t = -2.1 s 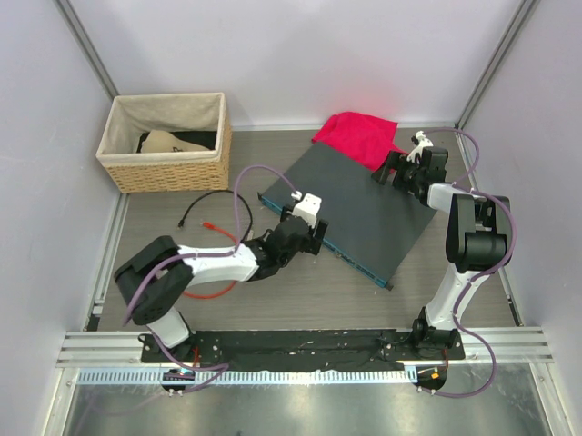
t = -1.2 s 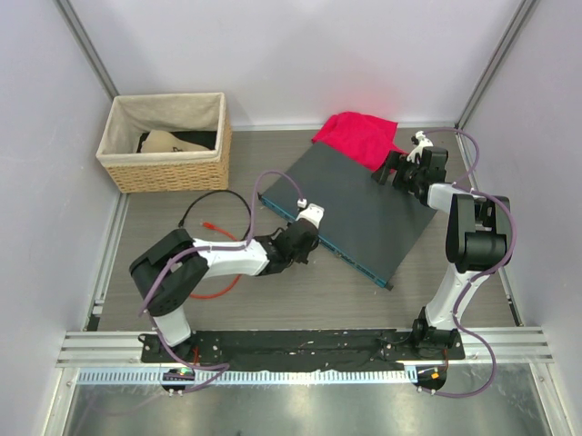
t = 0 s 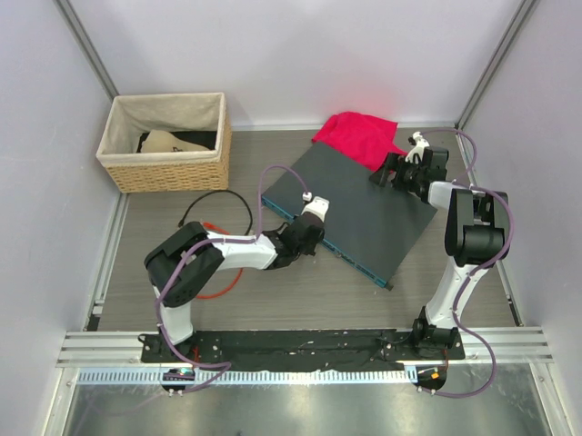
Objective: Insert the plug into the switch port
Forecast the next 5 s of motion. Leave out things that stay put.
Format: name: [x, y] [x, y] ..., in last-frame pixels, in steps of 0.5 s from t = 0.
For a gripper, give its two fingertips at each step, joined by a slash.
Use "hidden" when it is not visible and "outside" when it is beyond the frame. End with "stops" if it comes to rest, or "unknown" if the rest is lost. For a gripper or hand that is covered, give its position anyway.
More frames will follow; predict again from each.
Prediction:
small silver plug module: hidden hidden hidden hidden hidden hidden hidden hidden hidden [275, 253] [282, 265]
robot's left gripper: [310, 236]/[312, 237] [290, 224]/[308, 230] [228, 203]/[263, 207] [194, 215]/[229, 216] [182, 216]/[217, 214] [182, 216]/[217, 215] [185, 217]/[220, 217] [188, 218]/[222, 218] [196, 218]/[229, 223] [229, 223]/[254, 241] [268, 248]/[274, 279]
robot's right gripper: [370, 178]/[391, 182] [381, 178]/[405, 182] [326, 187]/[353, 184] [263, 241]/[288, 231] [246, 247]/[270, 237] [251, 242]/[264, 237] [257, 242]/[262, 240] [257, 239]/[263, 235] [258, 241]/[261, 238] [280, 256]/[282, 252] [291, 271]/[292, 266]

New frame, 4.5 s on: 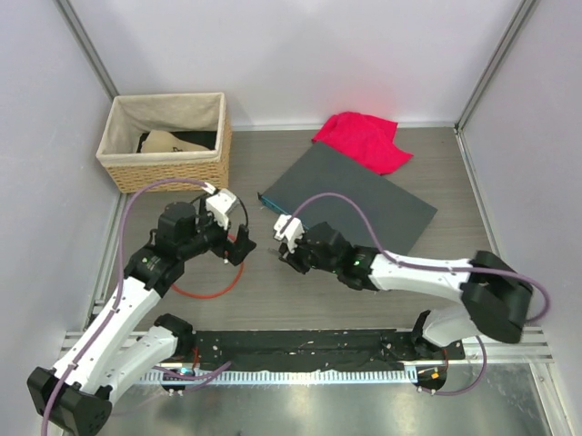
small silver plug module: [276, 253] [283, 266] [285, 272] [285, 272] [286, 265] [291, 254] hidden hidden hidden hidden hidden
robot's left gripper: [232, 224]/[256, 244] [270, 249]/[275, 280] [277, 263]/[278, 281] [278, 269]/[278, 277] [280, 269]/[280, 270] [283, 257]/[283, 257] [297, 255]/[297, 255] [307, 252]/[307, 253] [309, 252]/[310, 252] [314, 256]/[315, 257] [316, 255]/[317, 256]
robot's right gripper: [281, 256]/[283, 252] [291, 272]/[292, 267] [290, 274]/[291, 270] [290, 275]/[291, 270] [293, 269]/[297, 258] [323, 215]/[349, 204] [380, 170]/[407, 176] [380, 174]/[402, 181] stops

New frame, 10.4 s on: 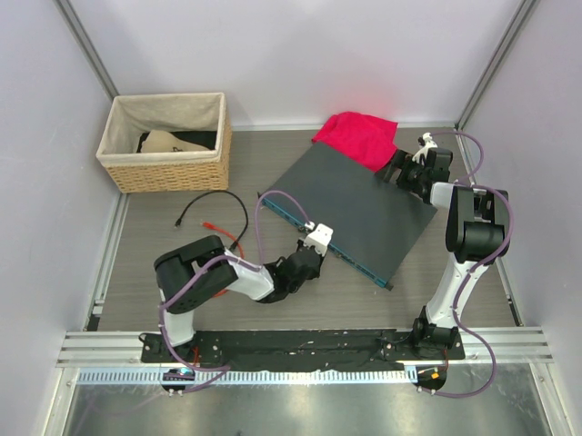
robot's left gripper: [321, 251]/[322, 252] [321, 244]/[330, 249] [320, 259]/[325, 261] [316, 254]/[316, 254] [321, 246]/[321, 246] [323, 243]/[323, 243] [315, 245]/[320, 246] [276, 240]/[295, 242] [200, 217]/[236, 214] [176, 220]/[214, 220] [159, 220]/[196, 214]
robot's right gripper: [377, 174]/[397, 181] [377, 174]/[397, 182] [378, 174]/[397, 182] [378, 174]/[397, 182] [378, 174]/[397, 182] [377, 173]/[396, 180] [379, 172]/[399, 179] [391, 169]/[414, 176] [282, 230]/[306, 220] [224, 259]/[243, 247] [223, 260]/[233, 253]

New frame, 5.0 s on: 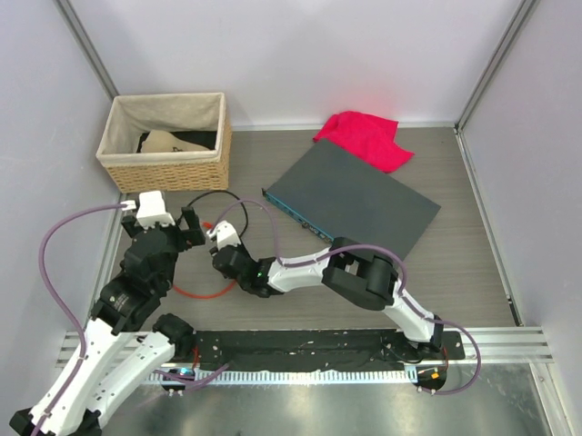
small silver plug module: hidden hidden [259, 263] [284, 267] [289, 272] [291, 273] [292, 275] [293, 272] [301, 265] [320, 253] hidden
robot's left gripper: [159, 220]/[197, 215] [167, 221]/[203, 216] [200, 218]/[232, 227] [260, 244]/[271, 275] [284, 262]/[284, 287] [285, 268]/[285, 283] [286, 274]/[286, 277] [287, 272]/[287, 275] [292, 265]/[294, 268] [313, 258]/[315, 260] [322, 249]/[324, 251]
robot's right gripper: [223, 260]/[234, 253] [234, 267]/[235, 266] [257, 265]/[258, 264] [296, 269]/[297, 267] [298, 275]/[298, 272] [298, 275]/[299, 272] [299, 276]/[300, 274] [298, 276]/[308, 253] [330, 212]/[358, 201] [390, 176]/[416, 185] [391, 177]/[413, 187]

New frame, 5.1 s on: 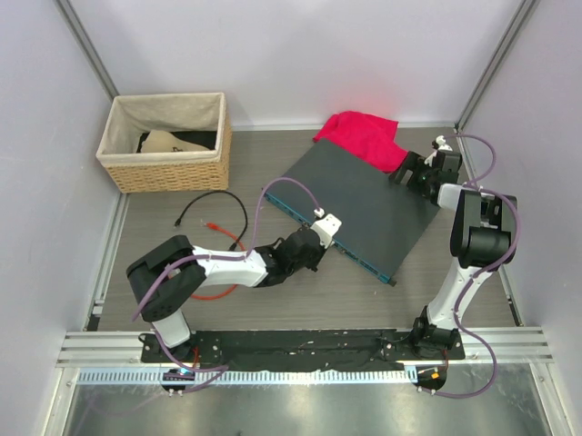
robot's left gripper: [321, 248]/[324, 250] [322, 250]/[325, 252] [325, 251]/[328, 253] [324, 249]/[327, 250] [328, 247]/[330, 249] [334, 242]/[336, 243] [328, 238]/[338, 244] [325, 242]/[330, 245] [331, 249]/[331, 250] [332, 246]/[332, 246] [333, 244]/[333, 244]
robot's right gripper: [390, 177]/[412, 186] [388, 175]/[409, 185] [387, 175]/[408, 184] [387, 175]/[408, 184] [387, 175]/[408, 184] [386, 175]/[406, 183] [385, 174]/[405, 183] [385, 175]/[405, 183] [385, 175]/[405, 183] [384, 175]/[404, 183] [381, 175]/[399, 182]

